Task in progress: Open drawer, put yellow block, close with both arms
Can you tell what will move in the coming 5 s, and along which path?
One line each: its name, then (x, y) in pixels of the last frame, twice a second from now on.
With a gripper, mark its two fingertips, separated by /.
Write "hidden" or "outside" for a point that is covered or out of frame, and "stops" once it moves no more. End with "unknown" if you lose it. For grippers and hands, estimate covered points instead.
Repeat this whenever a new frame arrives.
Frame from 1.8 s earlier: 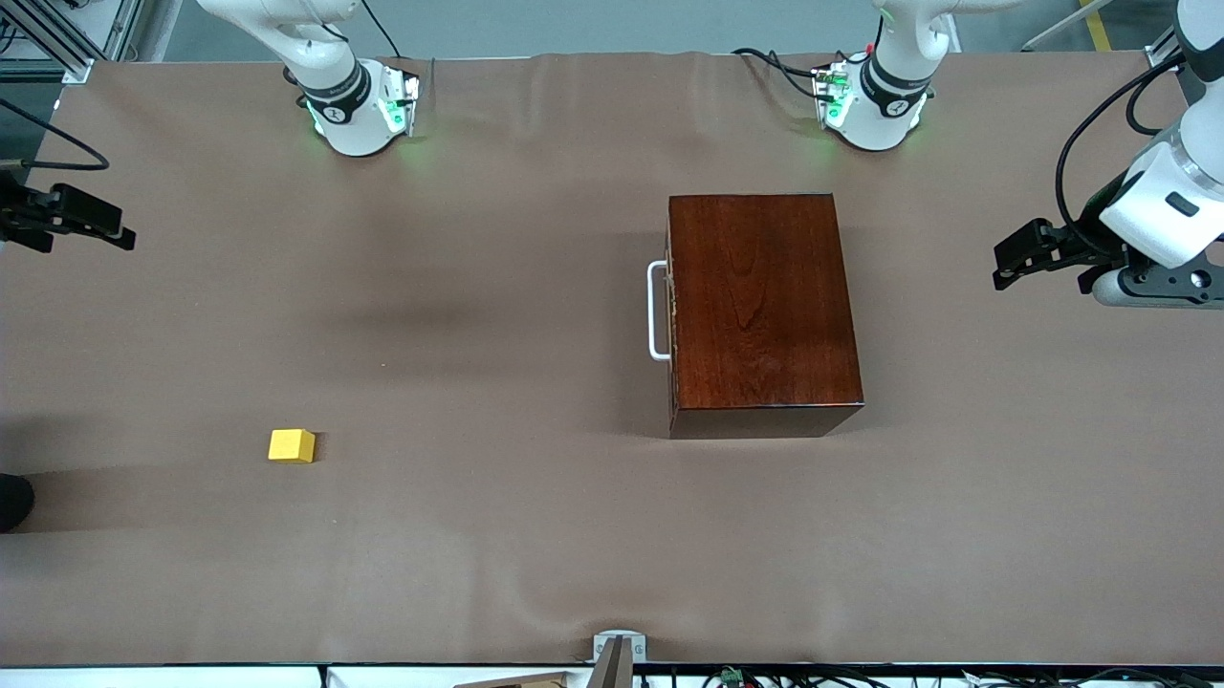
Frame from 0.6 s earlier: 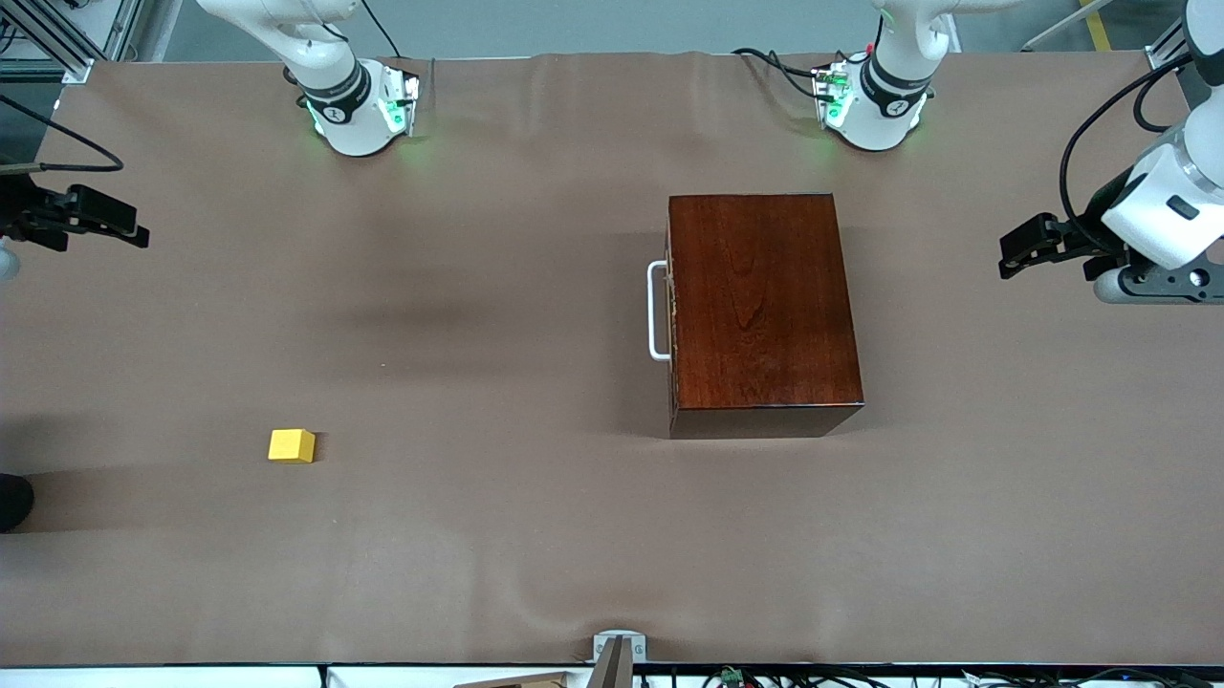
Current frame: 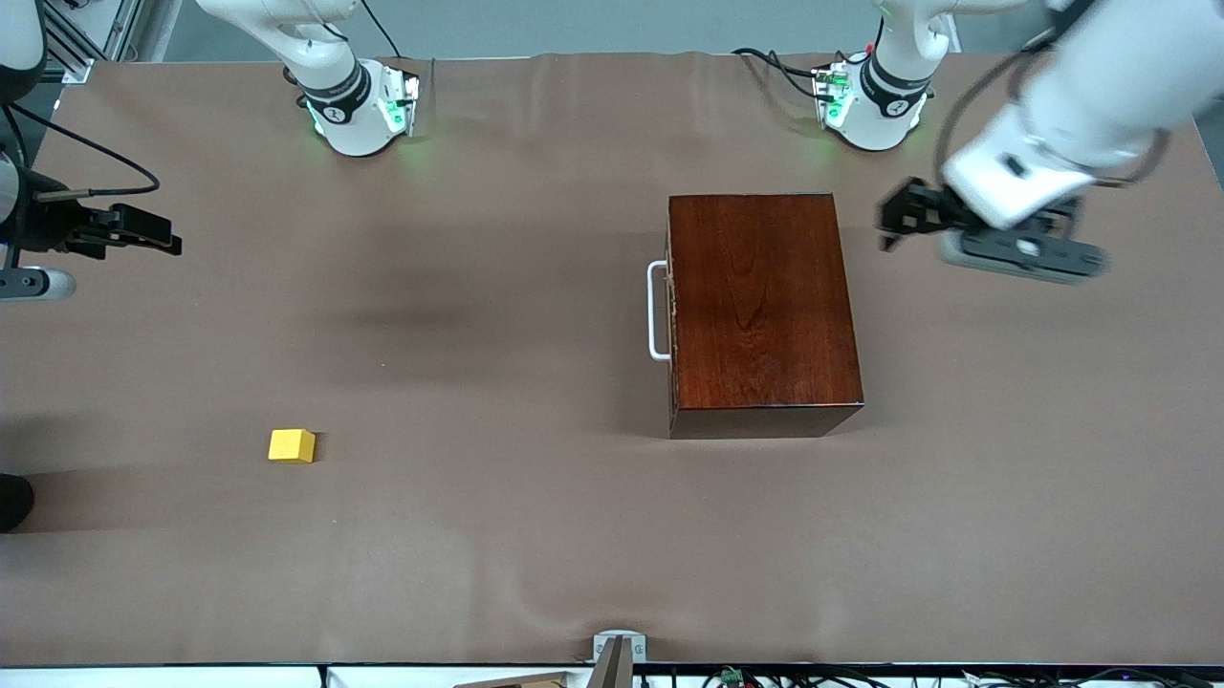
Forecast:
wooden drawer with white handle: (744, 313) (744, 313) (744, 313) (744, 313) (744, 313) (744, 313) (744, 313) (739, 313) (731, 313) (711, 313) (692, 313)
robot's left gripper: (892, 247)/(969, 261) (720, 222)/(793, 241) (589, 215)/(656, 223) (586, 253)/(645, 251) (596, 278)/(651, 274) (598, 296)/(651, 289) (606, 307)/(657, 299) (603, 316)/(653, 308) (588, 315)/(639, 310) (564, 313)/(616, 311) (551, 314)/(603, 313)
robot's right gripper: (107, 251)/(177, 247) (114, 251)/(183, 248) (123, 269)/(191, 265) (140, 314)/(206, 311) (170, 351)/(231, 348) (185, 367)/(245, 366) (207, 398)/(263, 397) (245, 423)/(298, 425) (253, 436)/(305, 437) (262, 446)/(313, 447) (274, 449)/(303, 450)

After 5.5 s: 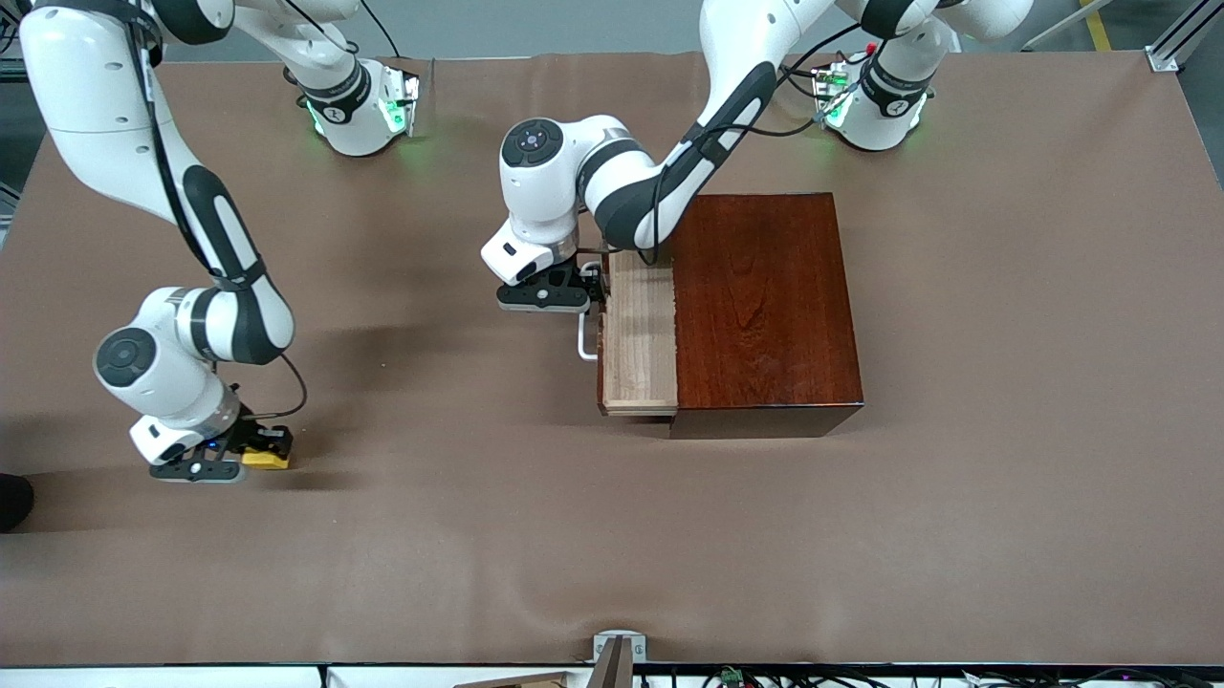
yellow block: (266, 451) (235, 442) (230, 428) (240, 411) (266, 395) (332, 376) (411, 351) (473, 328) (515, 318) (547, 318) (579, 319)
wooden drawer with white handle: (675, 313) (662, 313) (653, 313) stops
robot's left gripper: (530, 308)/(583, 310) (515, 305)/(568, 310) (505, 304)/(558, 310) (486, 299)/(541, 308) (579, 312)/(646, 307) (816, 301)/(894, 292) (931, 278)/(1009, 271) (971, 291)/(1049, 293) stops
robot's right gripper: (249, 454)/(280, 455) (218, 444)/(251, 444) (207, 428)/(242, 427) (231, 412)/(268, 414) (241, 392)/(276, 400) (321, 370)/(353, 386) (401, 340)/(429, 363) (460, 313)/(485, 338) (514, 295)/(535, 323) (546, 295)/(561, 325) (573, 299)/(581, 331)

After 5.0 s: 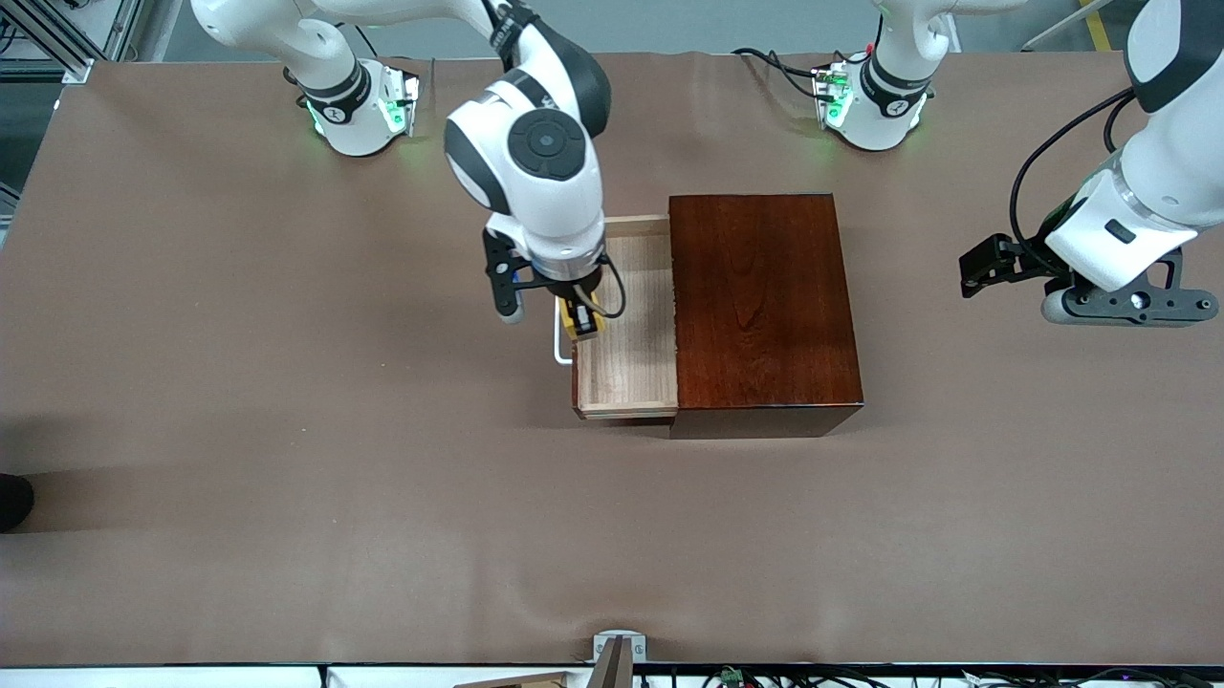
yellow block: (581, 319) (601, 319) (620, 319) stops
robot's left gripper: (967, 292)/(1045, 294) (952, 288)/(1030, 293) (953, 288)/(1031, 293) (954, 289)/(1032, 293) (954, 291)/(1032, 295) (954, 291)/(1032, 296) (926, 286)/(1005, 294) (764, 225)/(834, 255) (614, 191)/(665, 236) (561, 233)/(571, 290) (554, 272)/(553, 324)
robot's right gripper: (576, 298)/(584, 330) (606, 305)/(613, 336) (617, 304)/(621, 335) (624, 292)/(632, 342) (614, 291)/(625, 343) (520, 276)/(546, 332) (381, 279)/(423, 327) (246, 266)/(299, 303) (152, 262)/(210, 283) (131, 257)/(198, 262) (121, 244)/(202, 239)

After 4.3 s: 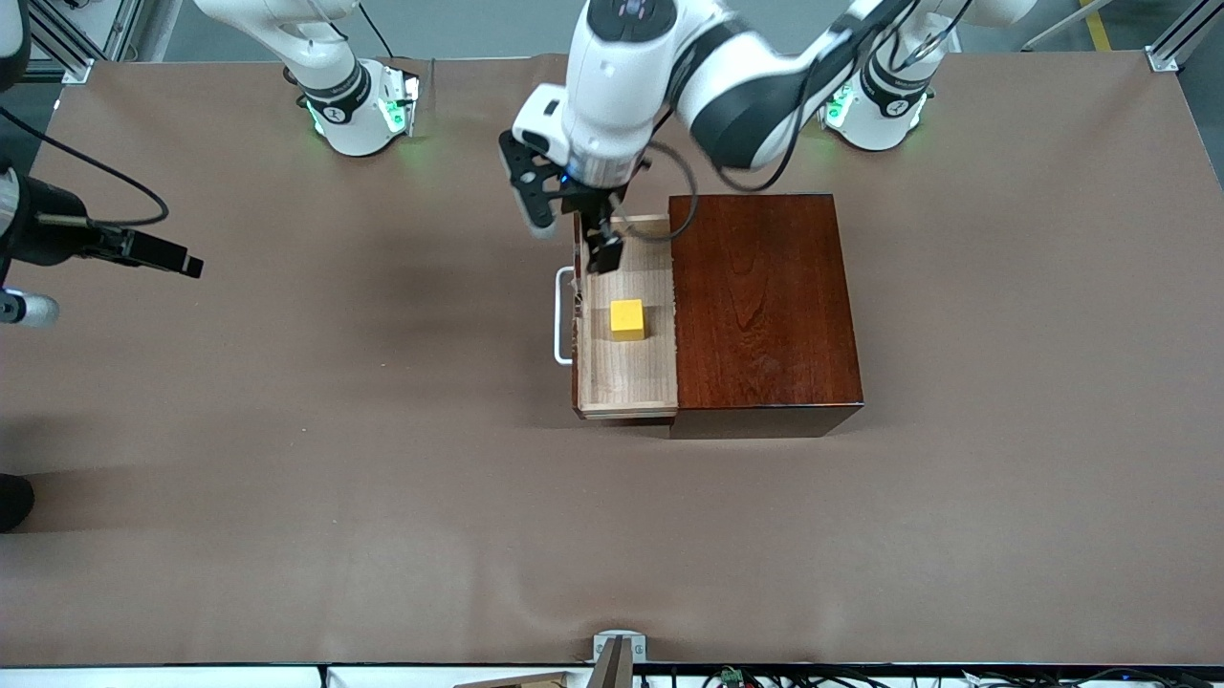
wooden drawer with white handle: (650, 313) (650, 313) (650, 313) (660, 313) (680, 313) (734, 313) stops
robot's left gripper: (567, 214)/(590, 270) (555, 262)/(556, 316) (561, 286)/(561, 337) (565, 287)/(564, 337) (600, 281)/(599, 332) (655, 281)/(657, 333) (664, 282)/(666, 335) (625, 292)/(648, 339) (752, 315)/(820, 351) (916, 304)/(1004, 311) (1015, 284)/(1096, 288)
robot's right gripper: (136, 258)/(199, 269) (130, 250)/(209, 249) (106, 247)/(188, 240) (98, 246)/(180, 241) (111, 253)/(191, 249) (106, 254)/(184, 253) (67, 244)/(146, 242) (76, 234)/(156, 231) (65, 234)/(147, 230) (72, 227)/(152, 224) (74, 228)/(154, 225)

